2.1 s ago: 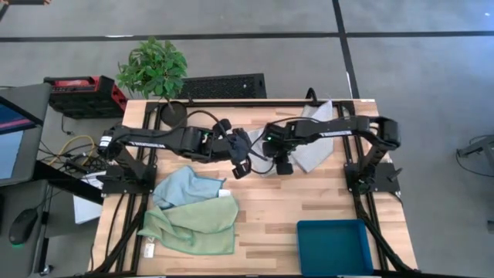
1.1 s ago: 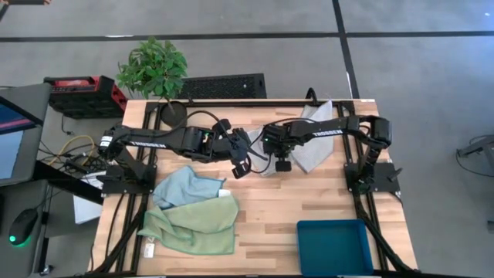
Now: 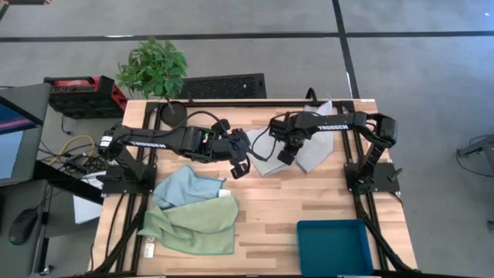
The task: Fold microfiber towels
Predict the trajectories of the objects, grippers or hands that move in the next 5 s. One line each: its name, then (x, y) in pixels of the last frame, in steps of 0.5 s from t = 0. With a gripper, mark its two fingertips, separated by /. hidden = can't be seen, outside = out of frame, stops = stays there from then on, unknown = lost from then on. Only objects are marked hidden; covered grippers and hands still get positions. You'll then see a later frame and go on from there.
folded gray towel: (269, 151) (269, 151) (269, 151) (269, 151) (269, 151) (267, 149) (269, 157) (285, 186) (297, 214) (300, 219) (307, 223)
robot's left gripper: (244, 145)/(246, 150) (241, 146)/(243, 151) (241, 146)/(243, 151) (240, 146)/(242, 151) (240, 146)/(242, 151) (240, 146)/(243, 151) (241, 151)/(243, 156) (241, 153)/(243, 159) (242, 153)/(243, 159) (244, 154)/(247, 159) (247, 156)/(249, 161)
robot's right gripper: (291, 151)/(294, 146) (293, 162)/(291, 156) (290, 171)/(287, 163) (285, 172)/(280, 163) (284, 171)/(281, 163) (279, 164)/(279, 164) (282, 163)/(282, 163) (304, 188)/(304, 188) (309, 220)/(309, 220) (320, 226)/(320, 226) (336, 230)/(335, 230)

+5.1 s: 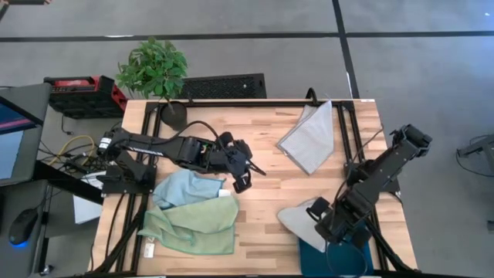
folded gray towel: (308, 224) (313, 229) (318, 234) (323, 239) (324, 239) (326, 240) stops
robot's left gripper: (249, 159)/(252, 165) (253, 169)/(254, 175) stops
robot's right gripper: (336, 231)/(335, 231) (341, 243)/(340, 242) (350, 256)/(350, 256) (355, 254)/(355, 253) (358, 255)/(357, 255) (358, 257)/(358, 257) (358, 257)/(357, 257) (359, 257)/(354, 257) (354, 251)/(346, 247) (320, 243)/(314, 238) (316, 241)/(311, 236)

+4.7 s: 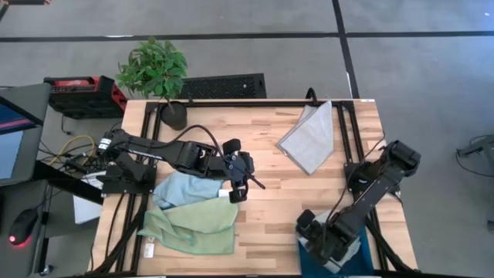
larger light gray towel: (310, 140) (310, 140) (310, 140) (310, 140) (310, 140) (310, 140) (310, 140) (308, 141) (299, 146) (294, 152) (294, 152)
robot's right gripper: (316, 240)/(311, 235) (318, 244)/(313, 239) (315, 231)/(312, 222) (307, 179)/(311, 173) (304, 164)/(308, 160) (300, 157)/(304, 152) (293, 158)/(296, 154) (289, 155)/(292, 151) (275, 170)/(277, 165) (267, 165)/(269, 159) (262, 166)/(264, 161)

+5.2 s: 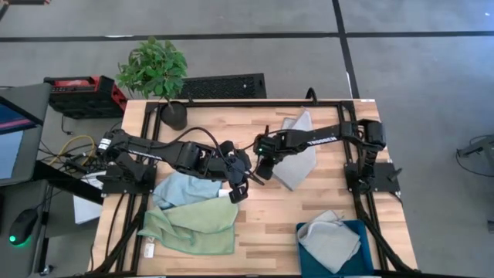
larger light gray towel: (294, 152) (294, 152) (293, 153) (287, 156) (281, 161) stops
robot's left gripper: (248, 171)/(250, 176) (248, 171)/(249, 176) (246, 171)/(248, 176) (245, 171)/(247, 177) (255, 170)/(256, 175) (260, 163)/(260, 168) (260, 163)/(260, 169) (261, 165)/(261, 171) (261, 165)/(261, 169) (260, 167)/(260, 167) (258, 171)/(258, 171)

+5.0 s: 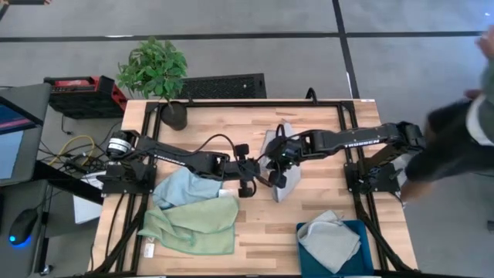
larger light gray towel: (281, 161) (276, 164) (273, 157) (268, 147) (259, 134) (261, 121) (269, 145) (273, 157) stops
robot's left gripper: (258, 171)/(258, 171) (253, 172)/(253, 172) (246, 158)/(246, 158) (230, 132)/(230, 132) (218, 107)/(218, 107) (221, 106)/(221, 106) (221, 154)/(221, 154) (231, 191)/(231, 191) (234, 185)/(234, 185) (230, 165)/(230, 165) (226, 151)/(226, 151)
robot's right gripper: (267, 167)/(267, 167) (268, 163)/(268, 163) (287, 142)/(287, 142) (304, 118)/(304, 118) (306, 98)/(306, 98) (308, 95)/(308, 95) (316, 134)/(316, 134) (321, 167)/(321, 167) (321, 158)/(321, 158) (314, 141)/(315, 141) (311, 131)/(311, 131)

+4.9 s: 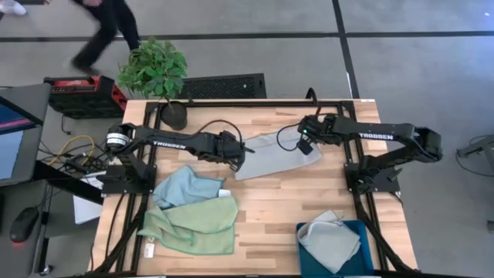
robot's left gripper: (226, 152)/(226, 152) (224, 148)/(224, 148) (222, 143)/(225, 145) (227, 157)/(230, 162) (234, 175)/(235, 181) (240, 177)/(240, 184) (238, 172)/(238, 178) (238, 173)/(238, 179) (235, 174)/(235, 175) (234, 166)/(234, 166) (264, 153)/(264, 153)
robot's right gripper: (312, 133)/(312, 132) (309, 130)/(310, 130) (307, 131)/(311, 128) (302, 138)/(309, 131) (302, 143)/(307, 136) (301, 147)/(305, 140) (301, 147)/(305, 140) (301, 147)/(305, 139) (302, 146)/(307, 138) stops

